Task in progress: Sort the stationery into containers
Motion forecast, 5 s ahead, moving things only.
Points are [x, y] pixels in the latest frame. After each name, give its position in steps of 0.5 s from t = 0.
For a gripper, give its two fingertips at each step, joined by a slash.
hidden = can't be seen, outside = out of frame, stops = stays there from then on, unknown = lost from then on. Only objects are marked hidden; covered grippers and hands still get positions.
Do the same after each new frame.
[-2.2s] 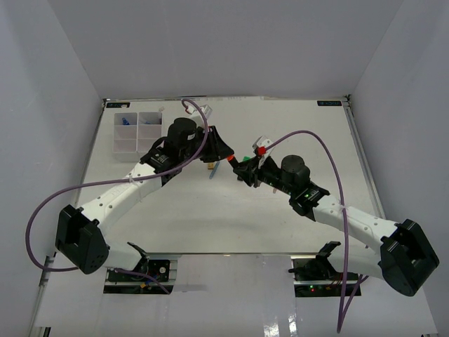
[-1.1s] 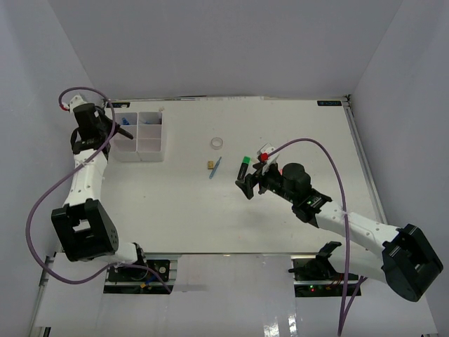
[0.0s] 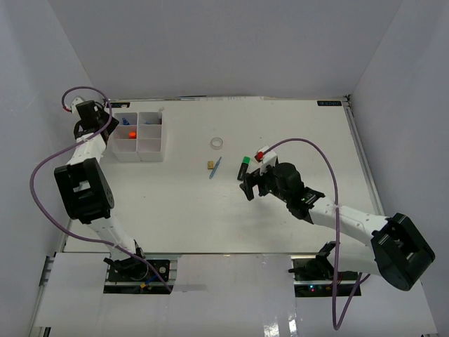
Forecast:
black highlighter with green cap: [243, 168] [243, 168] [243, 168] [243, 169] [234, 167] [215, 164] [213, 164] [193, 157] [130, 128] [124, 127] [129, 132]
robot's left gripper: [107, 129]/[114, 121] [108, 135]/[123, 121] [123, 152]/[139, 141] [124, 151]/[140, 140] [148, 148]/[164, 141] [196, 155]/[210, 152] [214, 160]/[218, 159] [193, 147]/[196, 147] [115, 119]/[118, 117] [115, 120]/[118, 118] [115, 124]/[122, 119]
robot's right gripper: [240, 184]/[259, 172] [237, 174]/[257, 168] [232, 167]/[248, 164] [237, 169]/[246, 168] [232, 175]/[238, 173] [213, 169]/[217, 163] [212, 169]/[217, 163] [214, 175]/[229, 158] [235, 182]/[252, 169] [238, 182]/[256, 169] [242, 181]/[261, 169]

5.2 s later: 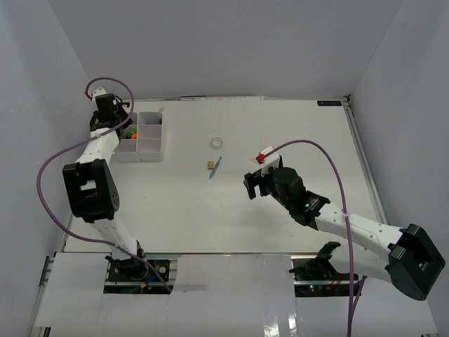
slim orange pen: hidden hidden hidden hidden [264, 166] [248, 151] [243, 150] [241, 151] [242, 150] [240, 151] [217, 145]
robot's left gripper: [116, 125]/[125, 119] [122, 131]/[140, 120] [131, 149]/[149, 140] [135, 147]/[152, 139] [181, 150]/[196, 147] [227, 151]/[242, 154] [238, 146]/[249, 150] [246, 147]/[251, 150] [249, 149]/[251, 150] [250, 150]/[251, 150] [226, 145]/[228, 145]
robot's right gripper: [244, 181]/[264, 169] [264, 185]/[285, 183] [273, 185]/[283, 186] [277, 188]/[279, 188] [263, 172]/[264, 172] [248, 158]/[249, 157] [244, 160]/[245, 159] [242, 161]/[244, 160] [242, 159]/[243, 159] [242, 160]/[244, 159] [245, 168]/[262, 160]

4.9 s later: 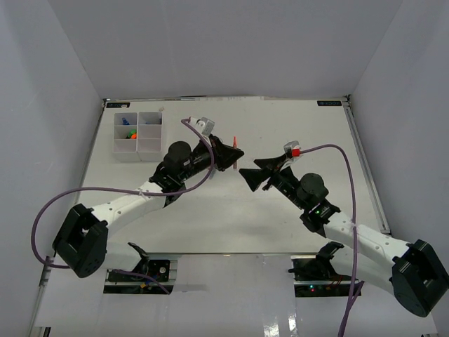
slim orange pen: [235, 153] [194, 143] [187, 154] [187, 154] [187, 154] [191, 158] [195, 162] stops
translucent pink pen cap: [255, 161] [255, 161] hidden hidden [254, 162] [244, 149] [220, 129] [205, 138] [201, 141] [198, 143] [198, 144]
robot's left gripper: [241, 151]/[243, 151] [195, 137]/[197, 138] [193, 153]/[194, 154] [192, 153]/[194, 154] [192, 153]/[194, 154] [198, 158]/[200, 160] [203, 162]/[204, 163] stops
robot's right gripper: [241, 168]/[255, 159] [254, 163]/[272, 158] [249, 155]/[261, 149] [251, 161]/[259, 154] [253, 159]/[254, 158] [244, 150]/[245, 149] [217, 131]/[218, 130] [204, 136]/[205, 134] [199, 140]/[199, 139] stops

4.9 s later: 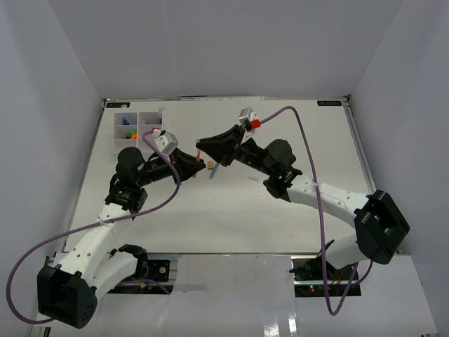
slim orange pen: [196, 163] [197, 164] [199, 161] [200, 155] [199, 152] stops
robot's left gripper: [205, 162]/[206, 164] [205, 163]/[206, 165] [207, 159]/[208, 161] [208, 152]/[209, 154] [208, 151]/[209, 153] [207, 153]/[208, 155] [206, 154]/[207, 155] [206, 154]/[207, 156] [205, 154]/[206, 156] [206, 148]/[207, 150] [206, 149]/[207, 151]
robot's right gripper: [197, 142]/[198, 140] [197, 144]/[198, 142] [198, 143]/[198, 142] [197, 147]/[201, 139] [206, 154]/[218, 133] [200, 133]/[212, 118] [193, 140]/[199, 132] [193, 138]/[195, 136] [193, 141]/[195, 138] [194, 137]/[197, 134] [196, 139]/[198, 136]

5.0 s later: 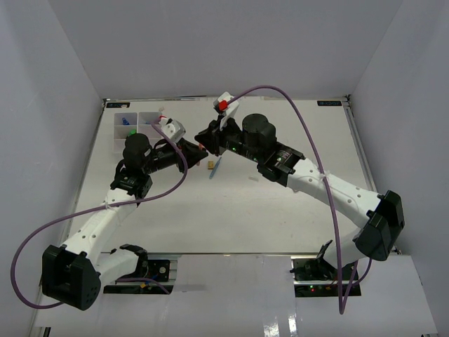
robot's left gripper: [206, 149]/[207, 151] [206, 146]/[207, 148] [205, 144]/[207, 146] [206, 143]/[207, 145] [205, 143]/[207, 144] [208, 151]/[209, 153] [208, 158]/[209, 160] [206, 158]/[207, 159] stops
robot's right gripper: [196, 139]/[198, 136] [196, 138]/[199, 135] [197, 136]/[199, 134] [198, 136]/[200, 134] [198, 136]/[201, 133] [199, 143]/[201, 141] [197, 149]/[199, 146] stops

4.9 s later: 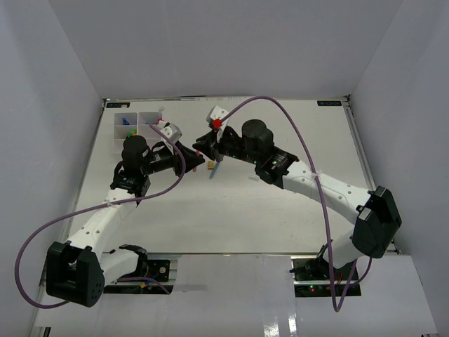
slim orange pen: [196, 157] [196, 164] [200, 173] [215, 183] [220, 176] [219, 169] [218, 167] [218, 166] [216, 163] [177, 143] hidden
translucent pink pen cap: hidden hidden hidden hidden hidden hidden hidden hidden [215, 150] [178, 134] hidden
robot's left gripper: [203, 155]/[204, 157] [202, 162]/[203, 164] [203, 169]/[204, 171] [197, 159]/[204, 170] [194, 159]/[204, 173] [208, 158]/[217, 171] [214, 155]/[224, 166] [222, 161]/[226, 165] [223, 161]/[225, 163] [194, 142]/[196, 143] [149, 125]/[151, 125]
robot's right gripper: [194, 149]/[196, 146] [194, 153]/[196, 150] [196, 159]/[198, 156] [212, 178]/[214, 176] [215, 168]/[217, 166] [212, 157]/[214, 155] [213, 155]/[215, 153] [213, 154]/[215, 152] [212, 155]/[221, 147] [235, 153]/[255, 140] [247, 175]/[267, 163]

